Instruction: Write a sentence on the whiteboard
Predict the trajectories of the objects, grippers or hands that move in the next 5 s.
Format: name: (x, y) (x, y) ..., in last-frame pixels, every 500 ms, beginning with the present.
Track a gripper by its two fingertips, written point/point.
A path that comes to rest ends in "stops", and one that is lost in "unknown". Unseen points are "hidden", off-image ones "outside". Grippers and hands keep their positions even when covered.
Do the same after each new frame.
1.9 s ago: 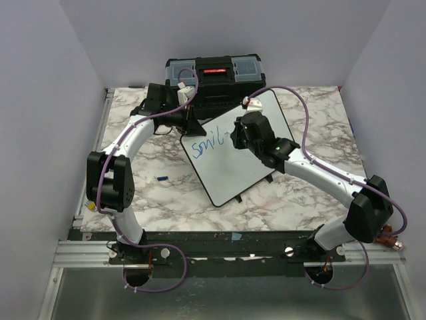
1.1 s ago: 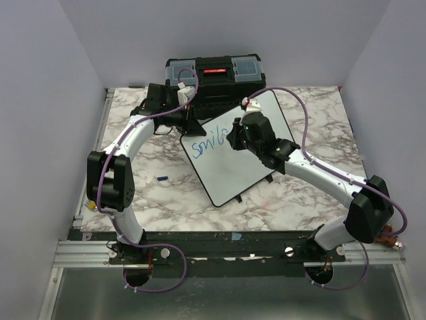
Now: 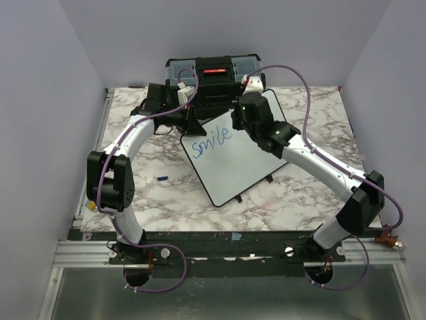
white marker pen: (236, 115) (248, 106) (252, 126) (248, 139) (238, 151) (222, 170) (219, 169) (216, 168) (213, 167) (214, 171) (216, 171)
robot's right gripper: (234, 114)/(235, 114) (246, 105)/(248, 104) (253, 129)/(255, 129) (253, 133)/(255, 133) (235, 153)/(236, 152) (220, 168)/(221, 167) (215, 169)/(217, 168) (211, 164)/(213, 164) (210, 166)/(211, 166) (212, 169)/(213, 168) (214, 168)/(215, 168)

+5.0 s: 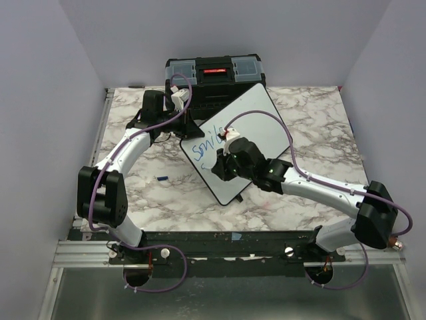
white marker pen: (216, 171) (218, 173) (216, 174) (215, 164) (219, 162) (225, 164) (223, 164) (221, 167) (222, 171) stops
robot's right gripper: (214, 168)/(215, 168) (215, 171)/(217, 171) (213, 175)/(214, 174) (212, 162)/(213, 161) (218, 160)/(220, 159) (225, 163)/(227, 162) (222, 163)/(224, 163) (216, 164)/(218, 164) (216, 165)/(217, 165) (219, 170)/(220, 170) (223, 179)/(224, 178)

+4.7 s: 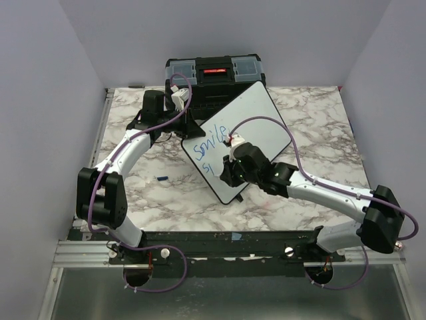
white marker pen: (224, 177) (221, 172) (218, 167) (218, 164) (221, 166) (221, 167) (221, 165) (222, 160) (222, 160) (223, 163) (225, 166)
robot's right gripper: (222, 176)/(223, 176) (221, 174)/(222, 173) (215, 164)/(217, 164) (217, 161)/(218, 160) (219, 162)/(220, 162) (219, 166)/(220, 165) (217, 166)/(219, 166) (220, 156)/(222, 156) (219, 159)/(221, 158) (220, 160)/(222, 159) (223, 165)/(225, 165)

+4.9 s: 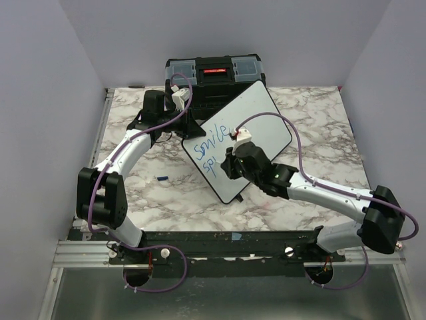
white marker pen: (225, 166) (224, 166) (223, 165) (224, 162) (227, 157) stops
robot's right gripper: (223, 164)/(224, 164) (223, 168)/(225, 167) (223, 166)/(224, 165) (221, 159)/(223, 159) (224, 155)/(225, 154) (227, 157)/(229, 156) (226, 159)/(227, 159) (227, 158)/(228, 158) (227, 155)/(228, 155) (225, 156)/(227, 156) (224, 159)/(226, 158)

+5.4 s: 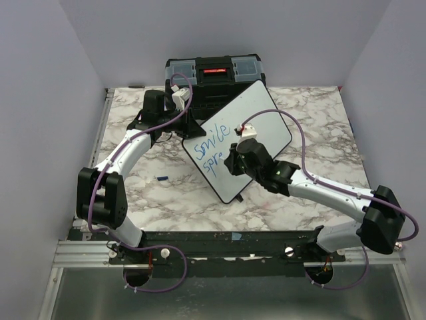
white marker pen: (228, 163) (233, 158) (238, 153) (240, 151) (240, 152) (239, 154) (237, 154) (235, 152) (234, 154) (234, 153) (233, 146)
robot's right gripper: (226, 161)/(227, 161) (231, 160)/(233, 160) (237, 147)/(238, 146) (236, 150)/(237, 150) (236, 153)/(237, 153) (237, 153)/(239, 152) (234, 153)/(236, 152) (232, 151)/(233, 151) (230, 153)/(231, 153) (234, 157)/(235, 156) (230, 145)/(231, 144)

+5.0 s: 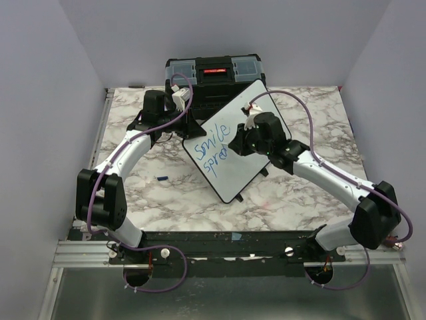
white marker pen: (233, 146) (234, 151) (240, 156) (239, 151) (238, 147) (237, 148) (240, 149) (241, 150) (241, 152) (241, 151) (237, 139)
robot's right gripper: (230, 145)/(231, 144) (232, 150)/(233, 150) (238, 154)/(240, 154) (242, 147)/(244, 146) (234, 147)/(236, 147) (236, 146)/(237, 146) (238, 147)/(240, 147) (234, 150)/(235, 149) (236, 153)/(237, 153) (240, 149)/(241, 149) (234, 137)/(236, 137)

